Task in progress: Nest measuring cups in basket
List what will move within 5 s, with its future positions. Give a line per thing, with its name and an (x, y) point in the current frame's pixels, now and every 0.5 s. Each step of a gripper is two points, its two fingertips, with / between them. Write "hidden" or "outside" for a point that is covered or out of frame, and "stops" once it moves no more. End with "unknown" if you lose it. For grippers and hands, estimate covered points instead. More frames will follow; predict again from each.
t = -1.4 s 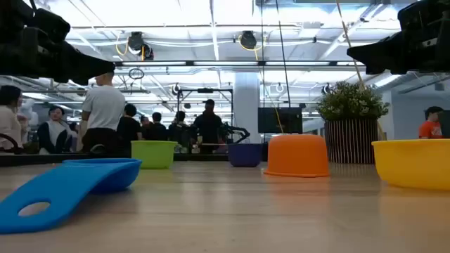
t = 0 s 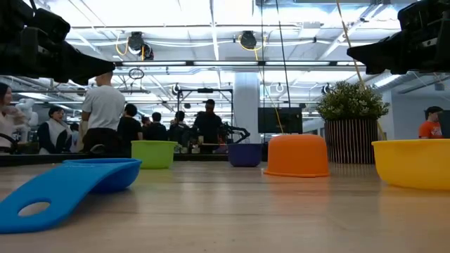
robot's left gripper: (115, 68)/(114, 67) (115, 68)/(114, 67) (115, 68)/(114, 67) (115, 68)/(114, 67) (115, 68)/(114, 67) (115, 68)/(114, 68) (116, 56)/(115, 55) (124, 33)/(123, 31) outside outside (209, 13)/(211, 10)
robot's right gripper: (345, 57)/(345, 57) (345, 57)/(345, 57) (345, 58)/(345, 58) (345, 58)/(345, 58) (345, 58)/(345, 58) (345, 57)/(345, 57) (345, 57)/(345, 57) (345, 57)/(345, 57) (347, 30)/(347, 30) (348, 28)/(348, 28) (363, 15)/(363, 15)

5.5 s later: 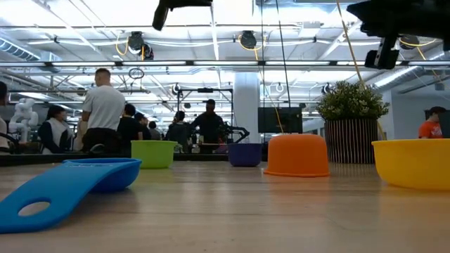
robot's left gripper: (211, 4)/(212, 0) (222, 25)/(223, 21) (235, 52)/(238, 49) (265, 46)/(267, 41) (284, 76)/(287, 72) (282, 94)/(285, 90) (288, 102)/(290, 99) (284, 119)/(287, 117) (273, 133)/(276, 131) (271, 135)/(274, 133) (261, 117)/(264, 113)
robot's right gripper: (339, 14)/(339, 14) (289, 23)/(289, 26) (280, 58)/(285, 73) (274, 86)/(281, 106) (286, 98)/(290, 118) (287, 119)/(292, 133) (282, 143)/(288, 157) (281, 150)/(286, 163) (278, 153)/(282, 166) (279, 159)/(280, 162) (277, 148)/(277, 148)

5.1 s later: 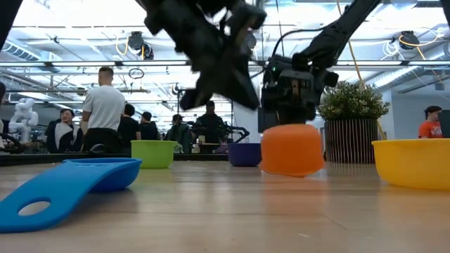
orange measuring cup: (292, 150) (281, 103) (279, 52) (273, 13) hidden hidden hidden hidden hidden hidden hidden
robot's left gripper: (254, 105)/(257, 101) (228, 58)/(231, 55) (218, 27)/(221, 24) outside outside outside outside outside outside outside outside
robot's right gripper: (276, 138)/(276, 138) (275, 84)/(275, 84) (283, 45)/(283, 45) outside outside outside outside outside outside outside outside

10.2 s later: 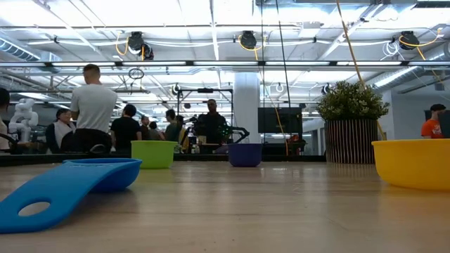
orange measuring cup: hidden hidden hidden hidden (214, 6) (210, 31) (227, 71) (240, 110) (248, 143) (247, 149) (247, 153)
robot's left gripper: outside outside outside outside outside (184, 17)/(185, 16) (202, 51)/(202, 50) (222, 86)/(222, 86) (220, 115)/(221, 112) (206, 143)/(211, 133) (192, 143)/(209, 117)
robot's right gripper: outside outside outside (295, 13)/(300, 23) (303, 15)/(309, 23) (302, 11)/(306, 22) (299, 7)/(304, 19) stops

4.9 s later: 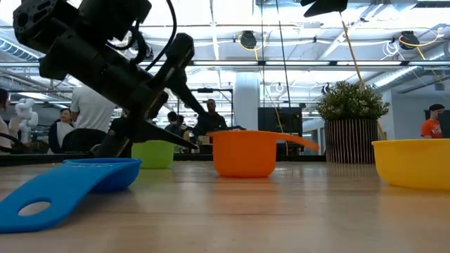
robot's left gripper: (197, 147)/(212, 123) (165, 126)/(184, 104) (142, 131)/(163, 115) (136, 122)/(157, 106) (113, 116)/(133, 104) (126, 119)/(143, 108) (148, 136)/(164, 123) (147, 151)/(167, 137) (163, 153)/(176, 140) (179, 137)/(179, 136) (192, 121)/(192, 120)

